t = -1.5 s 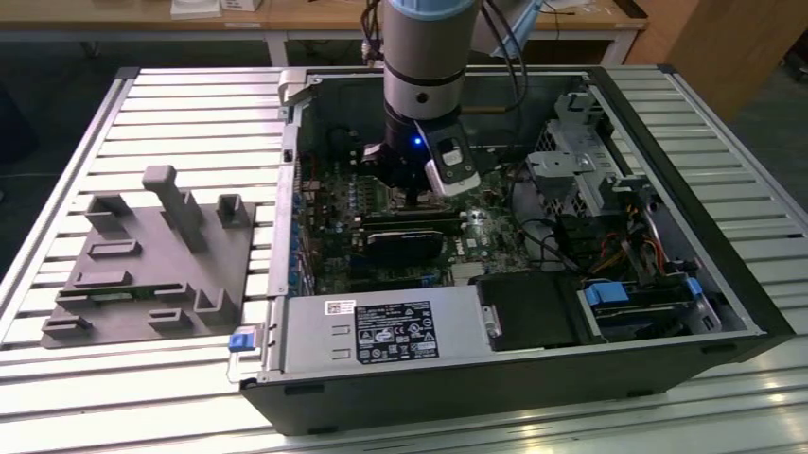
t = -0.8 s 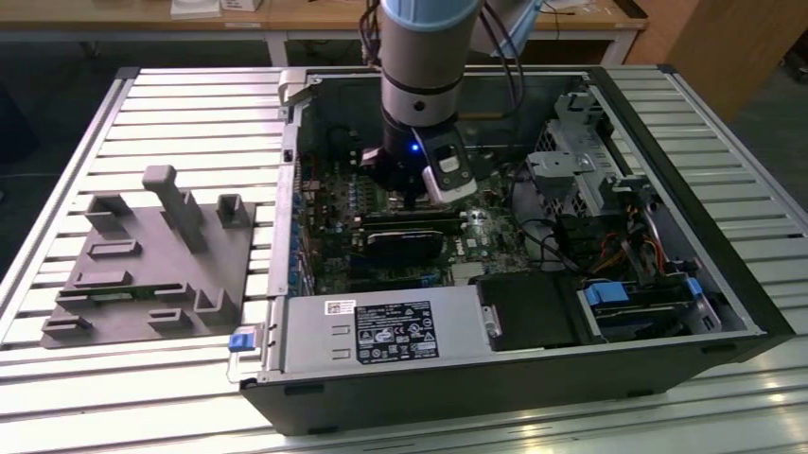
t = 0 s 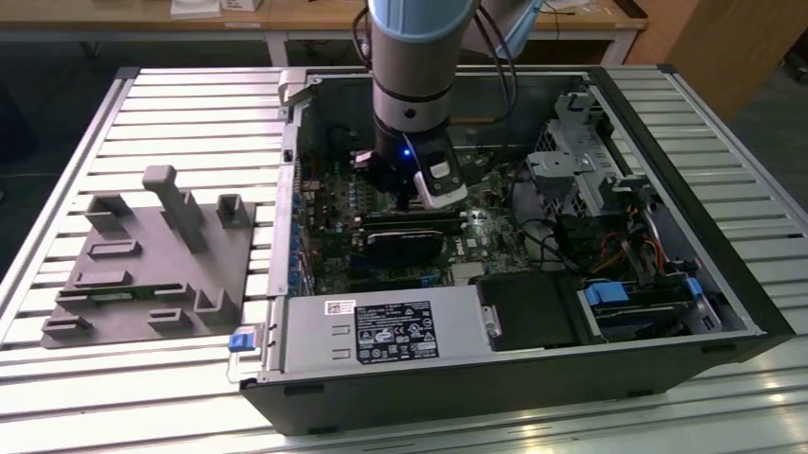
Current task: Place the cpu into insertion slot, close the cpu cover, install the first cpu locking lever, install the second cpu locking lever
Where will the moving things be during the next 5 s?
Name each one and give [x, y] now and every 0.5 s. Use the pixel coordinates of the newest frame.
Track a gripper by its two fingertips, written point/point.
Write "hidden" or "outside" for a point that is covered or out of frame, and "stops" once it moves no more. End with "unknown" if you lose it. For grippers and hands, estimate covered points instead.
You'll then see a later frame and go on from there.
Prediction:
gripper: [404, 211]/[403, 211] [401, 211]/[401, 211] [400, 213]/[399, 213] [398, 215]/[397, 215] [395, 216]/[394, 216] [392, 216]/[391, 216] stops

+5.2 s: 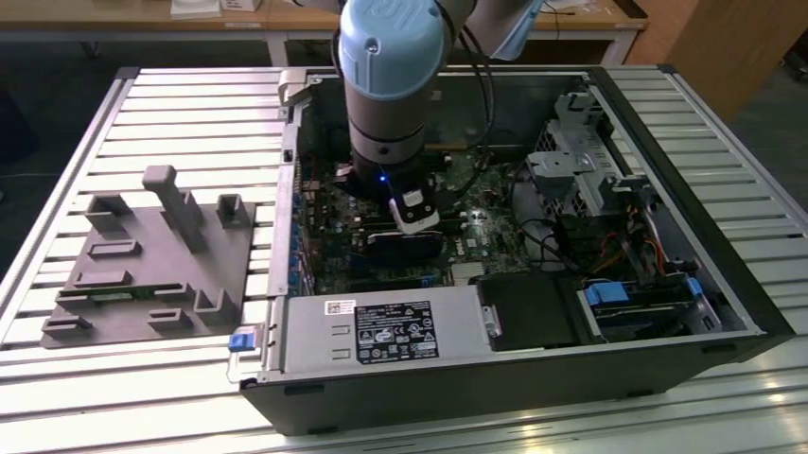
gripper: [385, 214]/[385, 213] [385, 210]/[385, 210] [386, 203]/[385, 203] [386, 202]/[386, 202] [386, 206]/[386, 205] [392, 205]/[392, 205] [407, 204]/[407, 204] [418, 203]/[418, 203] [421, 200]/[420, 200] stops

